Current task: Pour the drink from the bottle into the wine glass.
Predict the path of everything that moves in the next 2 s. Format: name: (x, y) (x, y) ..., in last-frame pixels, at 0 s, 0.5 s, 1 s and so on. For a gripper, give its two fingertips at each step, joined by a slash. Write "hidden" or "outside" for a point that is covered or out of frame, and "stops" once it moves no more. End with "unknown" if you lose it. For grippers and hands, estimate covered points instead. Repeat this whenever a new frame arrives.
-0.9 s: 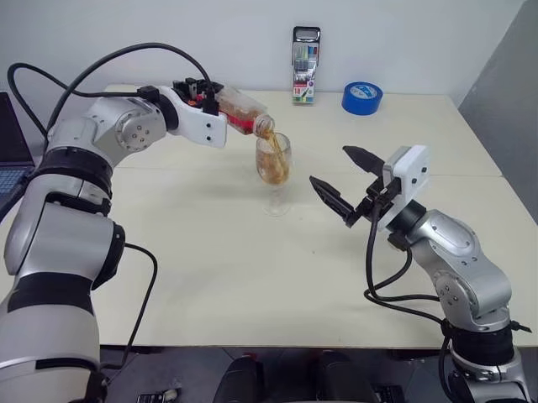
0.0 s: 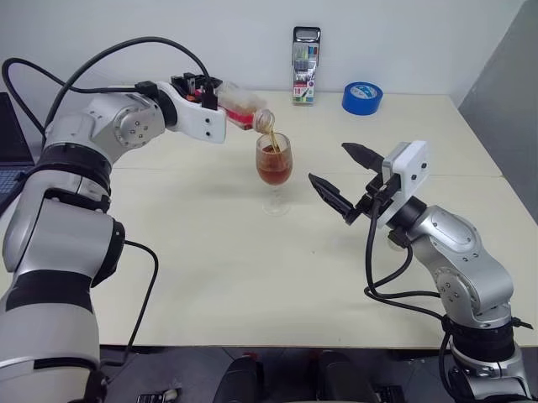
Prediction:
clear plastic bottle with red label: (229, 102) (217, 83) (199, 95) (191, 156) (193, 175)
left gripper: (213, 109)/(223, 81) (198, 94)/(217, 86) (179, 111)/(210, 118) (175, 173)/(207, 172) (177, 188)/(209, 186)
right gripper: (308, 174)/(341, 144) (306, 183)/(337, 150) (301, 205)/(328, 167) (299, 224)/(321, 183) (300, 219)/(323, 180)

